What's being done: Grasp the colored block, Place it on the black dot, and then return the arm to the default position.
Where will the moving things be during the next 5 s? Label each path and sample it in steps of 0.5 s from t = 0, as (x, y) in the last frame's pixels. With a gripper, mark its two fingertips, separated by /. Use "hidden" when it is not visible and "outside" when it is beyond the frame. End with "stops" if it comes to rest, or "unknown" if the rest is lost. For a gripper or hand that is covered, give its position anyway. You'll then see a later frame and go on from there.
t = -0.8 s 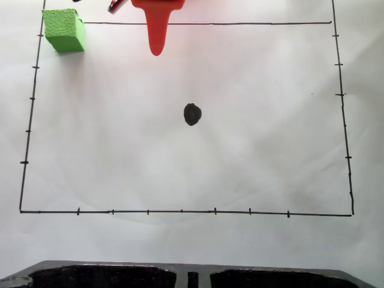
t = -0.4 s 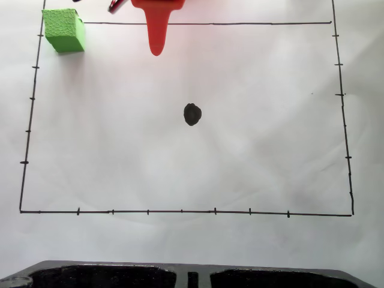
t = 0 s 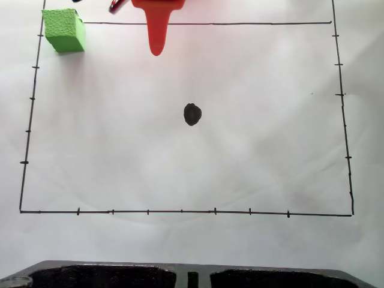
green foam block: (64, 31) (64, 31) (64, 31) (64, 31) (64, 31) (64, 31) (64, 31) (65, 33) (66, 32) (79, 38) (124, 69)
orange robot gripper: (157, 55)/(158, 46) (137, 41)/(139, 31) outside outside (61, 37)/(53, 0) (61, 56)/(54, 2) (66, 67)/(57, 17) (67, 64)/(59, 24) (69, 56)/(62, 25) (78, 60)/(72, 29) (122, 94)/(118, 61)

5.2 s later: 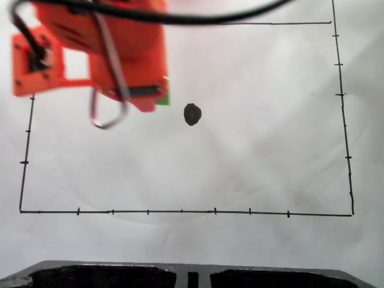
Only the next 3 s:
green foam block: (150, 85) (184, 101) stops
orange robot gripper: (149, 111)/(145, 77) (188, 125)/(182, 94) (189, 128)/(182, 95) (200, 160)/(184, 96) (193, 124)/(176, 52) (158, 33)/(155, 0) (128, 5)/(132, 0)

